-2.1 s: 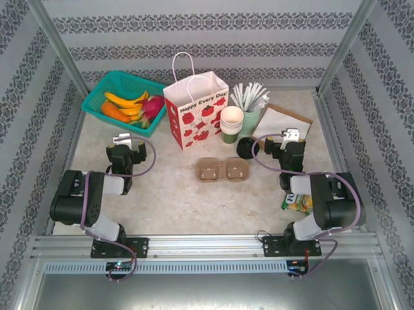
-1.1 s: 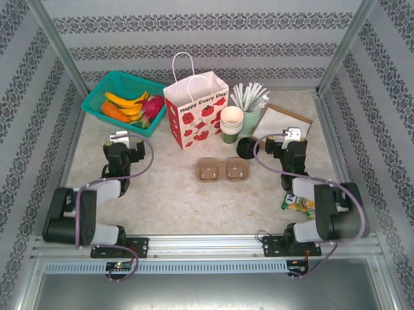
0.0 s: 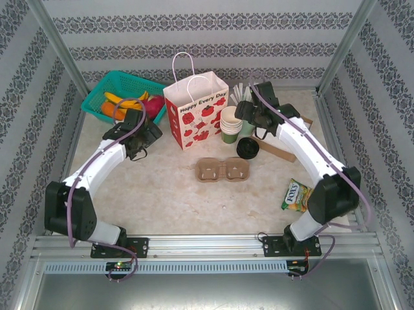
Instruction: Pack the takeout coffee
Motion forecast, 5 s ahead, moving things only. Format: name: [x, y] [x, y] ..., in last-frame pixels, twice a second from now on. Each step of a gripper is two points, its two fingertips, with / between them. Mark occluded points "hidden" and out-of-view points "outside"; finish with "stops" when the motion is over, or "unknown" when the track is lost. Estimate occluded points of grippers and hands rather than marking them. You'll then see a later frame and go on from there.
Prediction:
green paper cup: [232, 119] [232, 119] [232, 119] [232, 119] [230, 114] [234, 110] [225, 119] [203, 144] [196, 161] [198, 166] [205, 162]
brown cardboard cup carrier: [223, 170] [223, 170] [223, 170] [223, 170] [223, 170] [223, 170] [223, 170] [225, 170] [230, 170] [238, 169] [249, 169]
robot's left gripper: [137, 148]/[155, 134] [147, 151]/[164, 137] [153, 145]/[168, 132] [152, 144]/[168, 131] [152, 139]/[169, 127] [153, 139]/[169, 127] [169, 150]/[184, 141] [144, 160]/[162, 147] [150, 163]/[168, 150] [174, 158]/[191, 151] [183, 160]/[200, 155]
robot's right gripper: [241, 112]/[258, 118] [241, 115]/[250, 117] [242, 117]/[247, 118] [242, 115]/[243, 115] [241, 112]/[241, 112] [246, 107]/[246, 107] [246, 111]/[247, 111] [199, 146]/[199, 146] [196, 156]/[197, 156] [219, 161]/[219, 161] [220, 157]/[221, 157]

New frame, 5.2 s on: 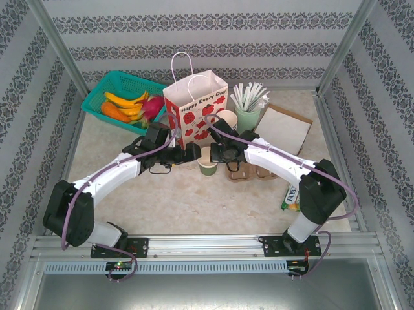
black plastic lid: hidden hidden hidden [248, 147] [248, 147] [248, 147] [247, 147] [250, 143] [249, 139] [242, 133] [236, 128]
robot's left gripper: [184, 160]/[201, 155] [184, 159]/[201, 154] [184, 159]/[201, 153] [177, 158]/[196, 151] [174, 161]/[193, 153] [175, 159]/[194, 152] [175, 160]/[194, 152] [175, 160]/[194, 152] [180, 151]/[199, 146] [207, 129]/[222, 131] [215, 128]/[229, 127]
robot's right gripper: [218, 156]/[219, 156] [214, 155]/[216, 155] [213, 152]/[222, 153] [260, 142]/[270, 149] [259, 147]/[267, 150] [255, 149]/[263, 152] [253, 149]/[259, 150] [258, 144]/[261, 145] [260, 143]/[262, 143] [248, 133]/[251, 133] [248, 129]/[251, 129]

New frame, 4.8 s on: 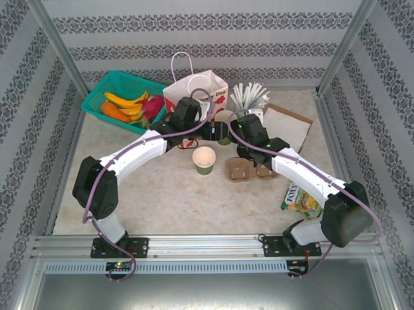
black plastic lid: [237, 129] [235, 126] [234, 122] [230, 111] [225, 103] [221, 97] [220, 95] [221, 96] [221, 98] [222, 101] [224, 101]
robot's left gripper: [214, 130]/[228, 131] [220, 129]/[229, 128] [225, 127]/[226, 127] [223, 115]/[224, 116] [215, 98]/[216, 98] [215, 86]/[215, 87] [216, 96]/[216, 96] [215, 98]/[215, 98] [214, 93]/[214, 93] [214, 99]/[214, 99] [217, 101]/[217, 101]
robot's right gripper: [248, 131]/[250, 131] [245, 126]/[248, 127] [244, 125]/[248, 126] [241, 106]/[259, 117] [234, 93]/[234, 107] [231, 88]/[229, 101] [225, 81]/[223, 93] [230, 87]/[227, 97] [229, 86]/[227, 97] [228, 89]/[226, 96] [229, 90]/[229, 92]

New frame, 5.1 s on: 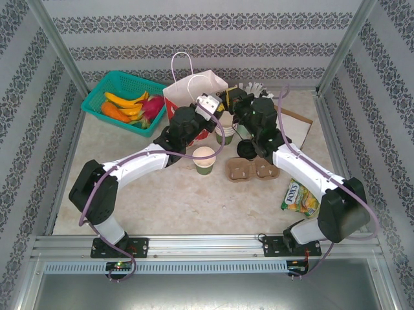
black plastic lid: [225, 101] [229, 104] [228, 115] [223, 126] [220, 130] [217, 132] [218, 131] [219, 130] [217, 132] [212, 137] [198, 145]
robot's left gripper: [215, 100]/[221, 105] [200, 101]/[218, 112] [191, 106]/[201, 110] [206, 114]/[208, 123] [212, 119]/[211, 126] [213, 125]/[212, 129] [214, 130]/[214, 130] [215, 128]/[215, 128] [212, 122]/[212, 122] [204, 136]/[204, 136] [189, 148]/[189, 148]
robot's right gripper: [229, 90]/[229, 92] [225, 91]/[225, 91] [222, 128]/[223, 127] [222, 137]/[222, 136] [218, 142]/[218, 141] [217, 145]/[216, 144] [216, 146]/[216, 145] [219, 147]/[218, 141] [222, 142]/[234, 122] [242, 123]/[266, 119] [246, 126]/[267, 131]

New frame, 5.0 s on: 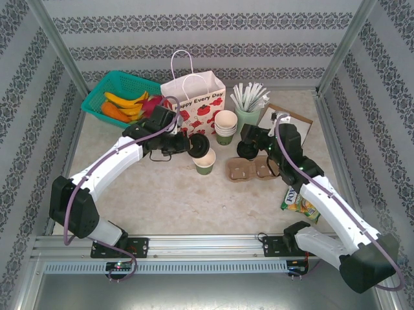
black plastic lid: [198, 145] [197, 153] [200, 152] [202, 154] [202, 154] [202, 153] [202, 155] stops
robot's left gripper: [189, 147]/[189, 147] [189, 155]/[189, 154] [191, 153]/[191, 153] [193, 156]/[193, 156] [194, 155]/[194, 155] [195, 152]/[195, 152] [192, 154]/[193, 154] [195, 157]/[195, 157] stops
robot's right gripper: [246, 126]/[268, 131] [232, 139]/[251, 143] [220, 146]/[235, 153] [207, 145]/[218, 156] [203, 145]/[213, 156] [203, 145]/[213, 156] [203, 144]/[213, 155] [203, 144]/[213, 155] [208, 146]/[216, 154] [213, 150]/[217, 153] [212, 154]/[215, 155]

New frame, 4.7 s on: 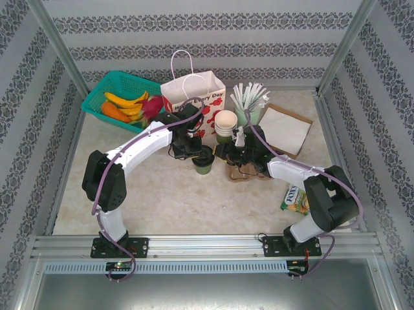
green paper cup: [203, 161] [203, 161] [203, 161] [204, 163] [204, 165] [204, 167] [204, 169] [204, 171] [204, 171] stops
black plastic lid: [203, 156] [203, 156] [203, 156] [203, 157] [204, 160] [204, 163] [204, 165] [204, 168] [204, 167] [204, 165] [204, 163]
robot's left gripper: [195, 157]/[195, 157] [195, 157]/[196, 157] [195, 160]/[195, 160] [195, 157]/[195, 157] [196, 156]/[196, 156] [197, 161]/[197, 161] [196, 163]/[196, 164] [197, 164]/[197, 164] [200, 166]/[200, 166] [197, 163]/[197, 163] [196, 160]/[196, 160]
robot's right gripper: [213, 153]/[216, 155] [213, 155]/[215, 156] [214, 157]/[218, 159] [213, 159]/[220, 162] [213, 158]/[219, 162] [214, 156]/[220, 160] [209, 157]/[215, 162] [200, 155]/[207, 160] [198, 158]/[206, 162] [207, 156]/[221, 163] [216, 167]/[231, 170]

